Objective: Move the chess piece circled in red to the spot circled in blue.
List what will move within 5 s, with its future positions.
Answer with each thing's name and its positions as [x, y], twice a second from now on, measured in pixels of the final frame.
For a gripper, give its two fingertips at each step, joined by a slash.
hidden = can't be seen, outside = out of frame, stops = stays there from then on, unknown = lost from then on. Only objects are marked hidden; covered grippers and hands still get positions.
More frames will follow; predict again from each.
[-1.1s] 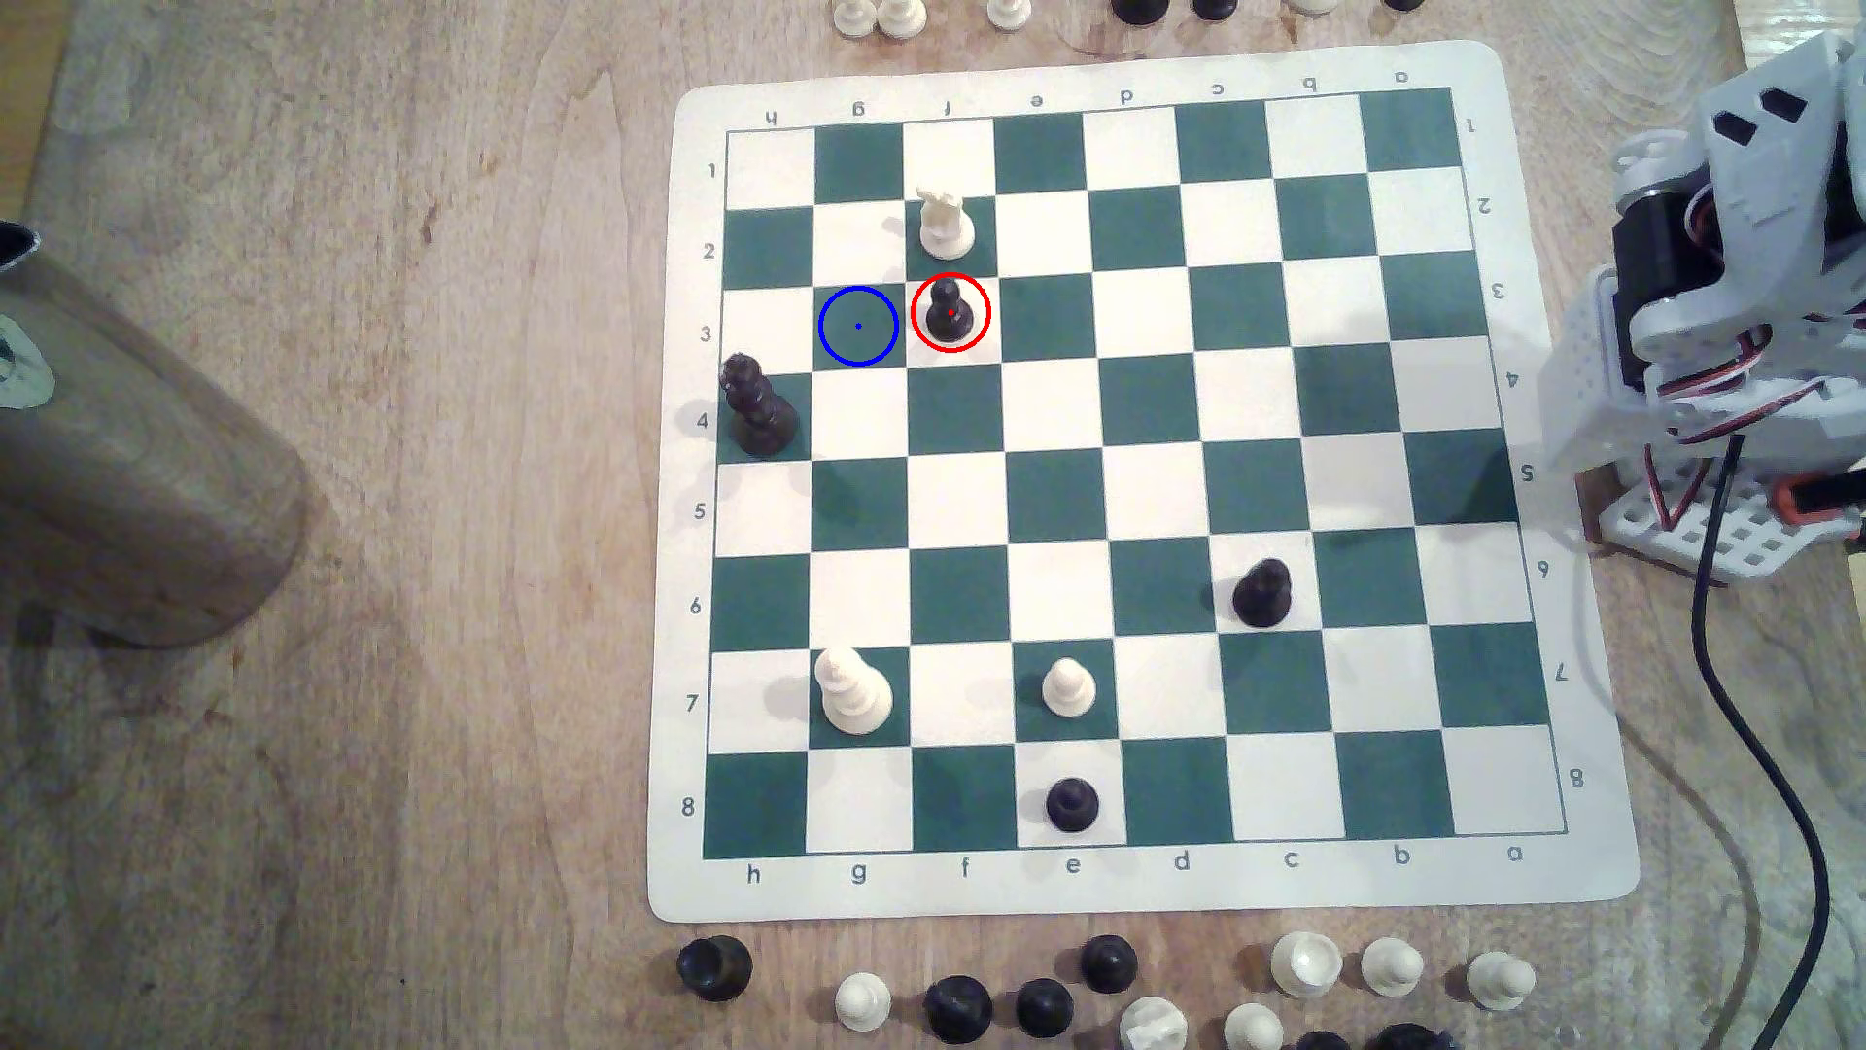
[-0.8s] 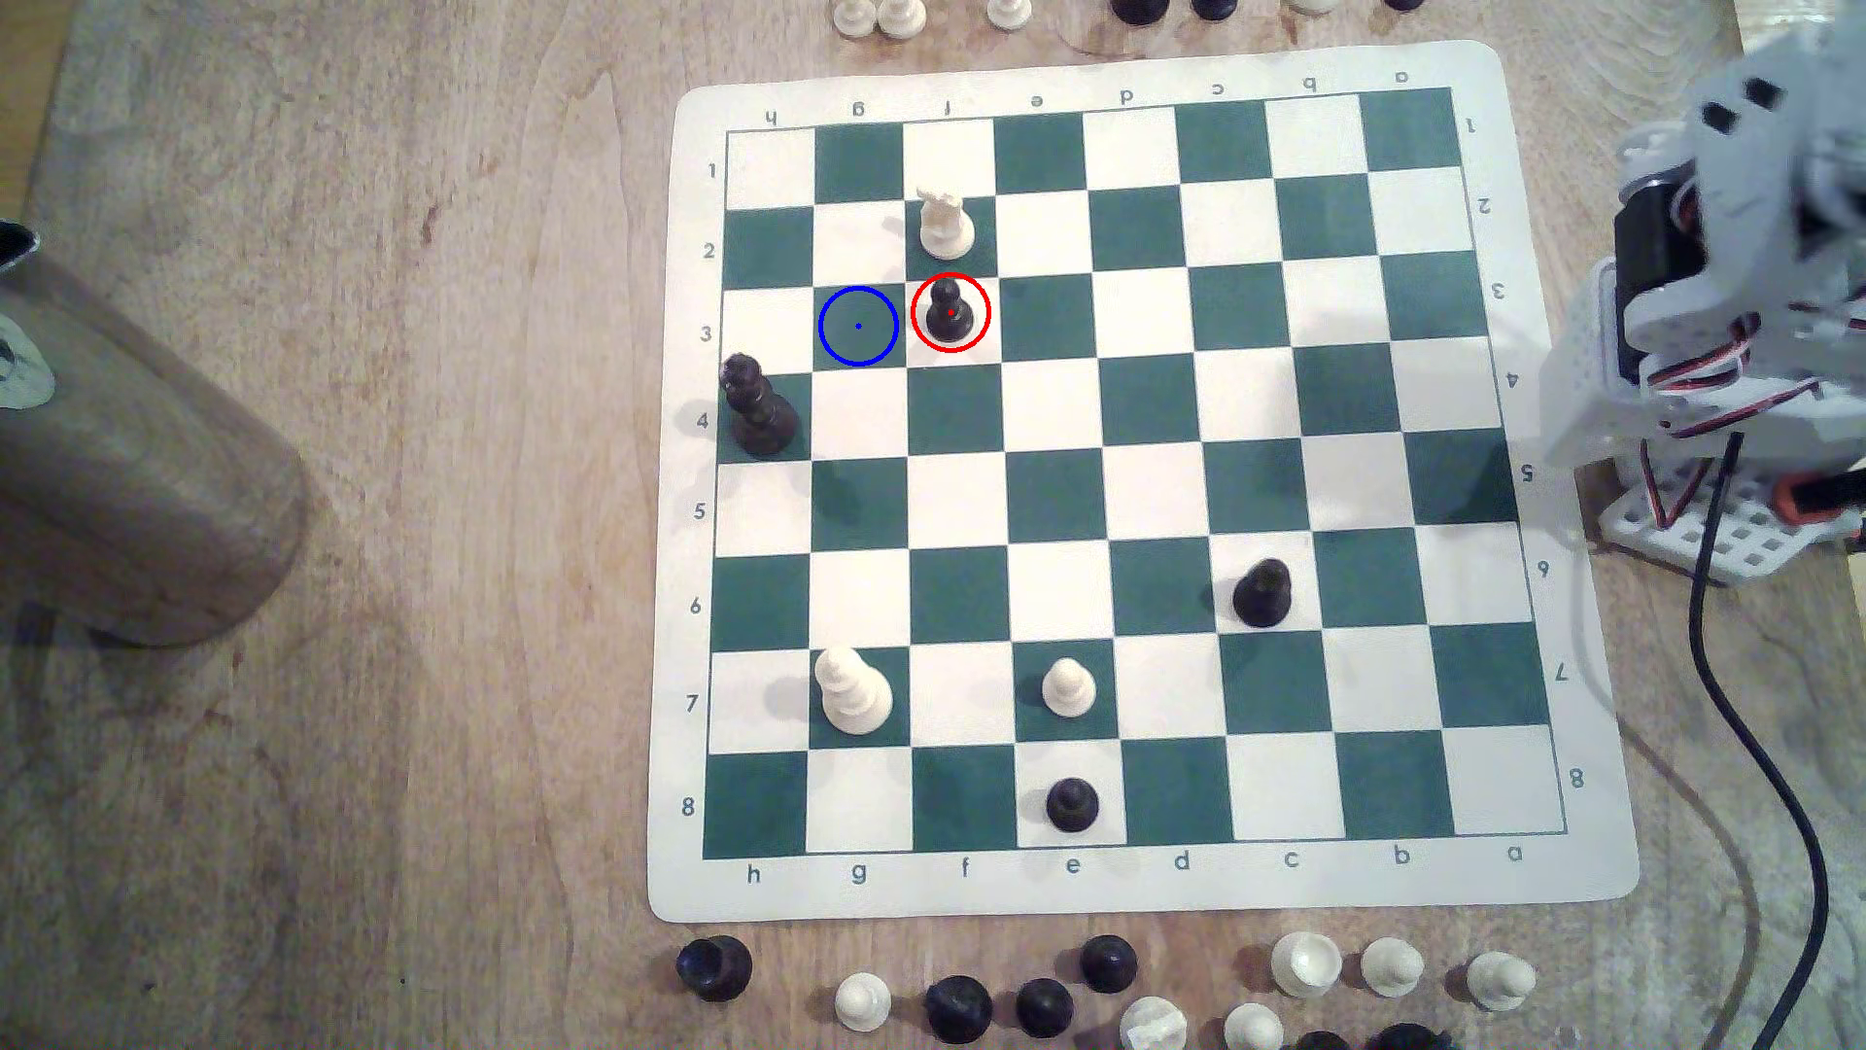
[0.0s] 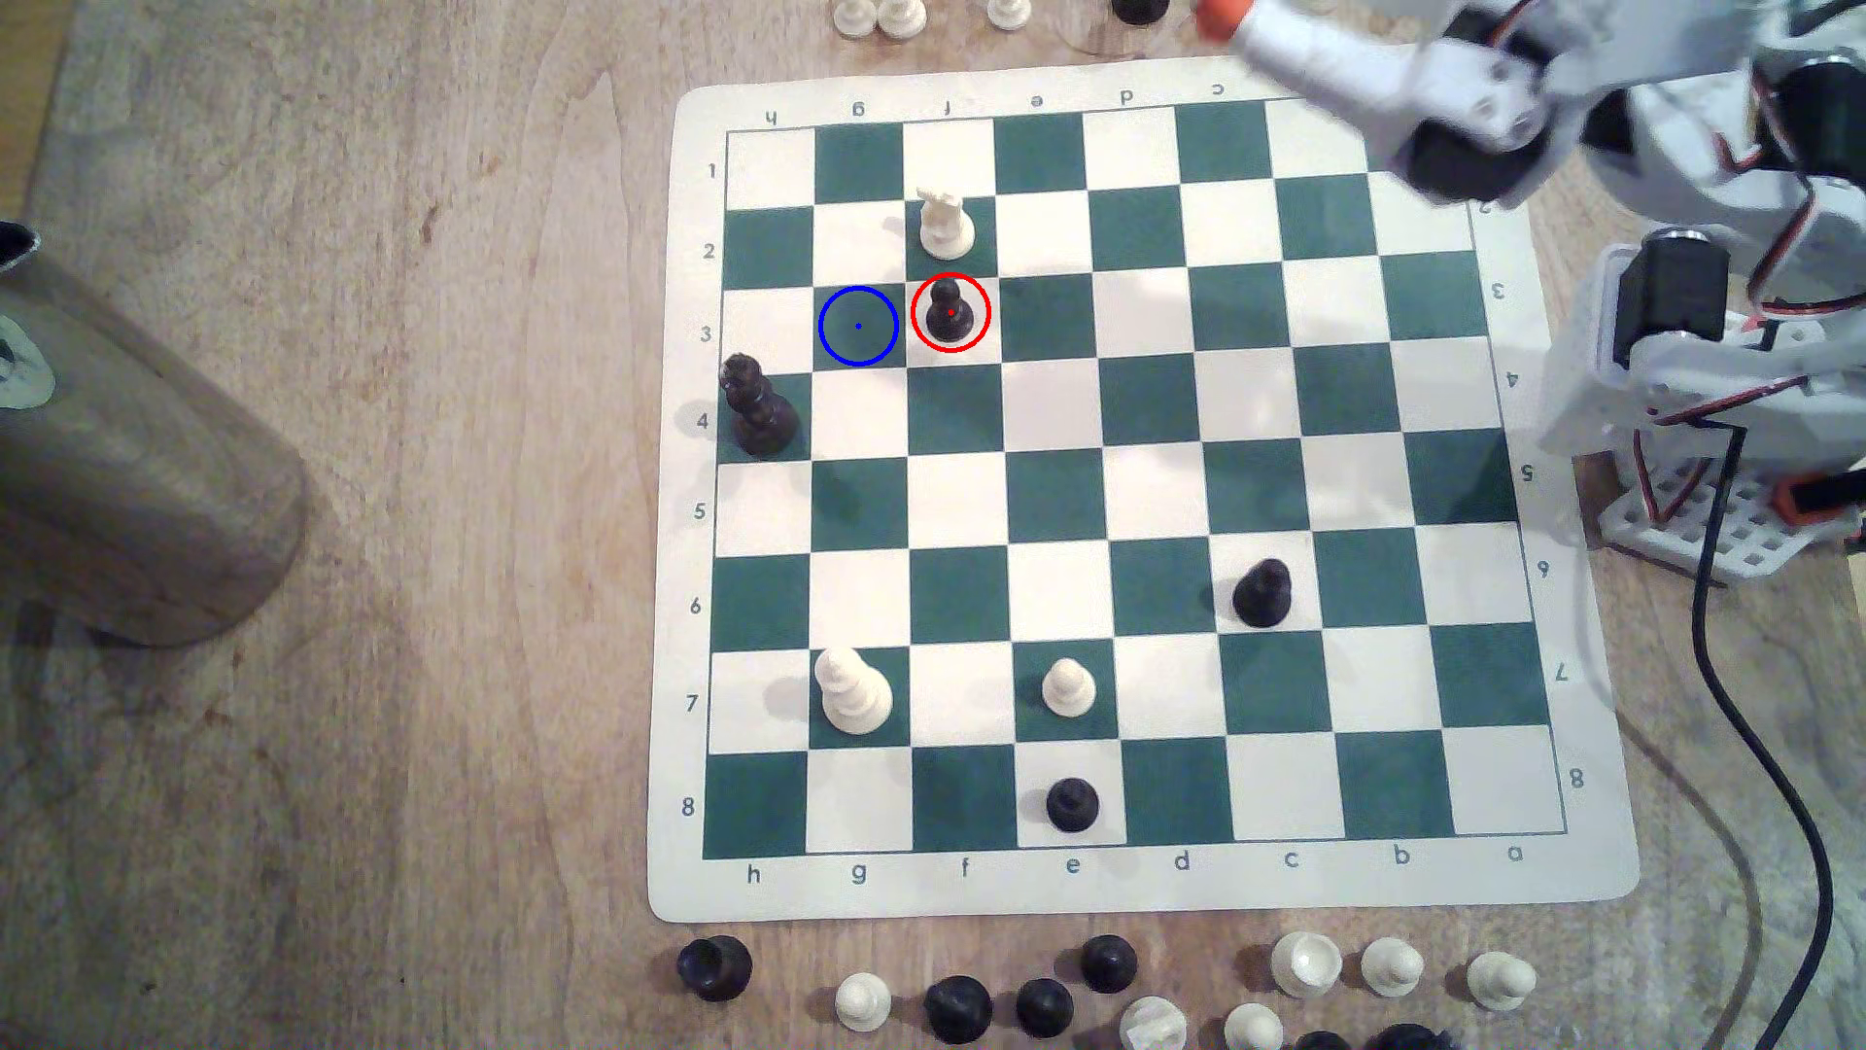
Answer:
black pawn: [948, 309] [948, 309] [948, 309] [948, 309] [948, 309] [948, 309] [948, 309] [948, 310] [948, 314] [941, 296] [889, 293]
gripper: outside [1081, 113]/[1078, 151] [983, 164]/[977, 195] [962, 181]/[952, 213] [932, 235]/[924, 266] [932, 259]/[925, 288] [925, 282]/[919, 308] [926, 283]/[920, 309] [924, 293]/[921, 307] [933, 273]/[930, 288] [850, 250]/[847, 266]

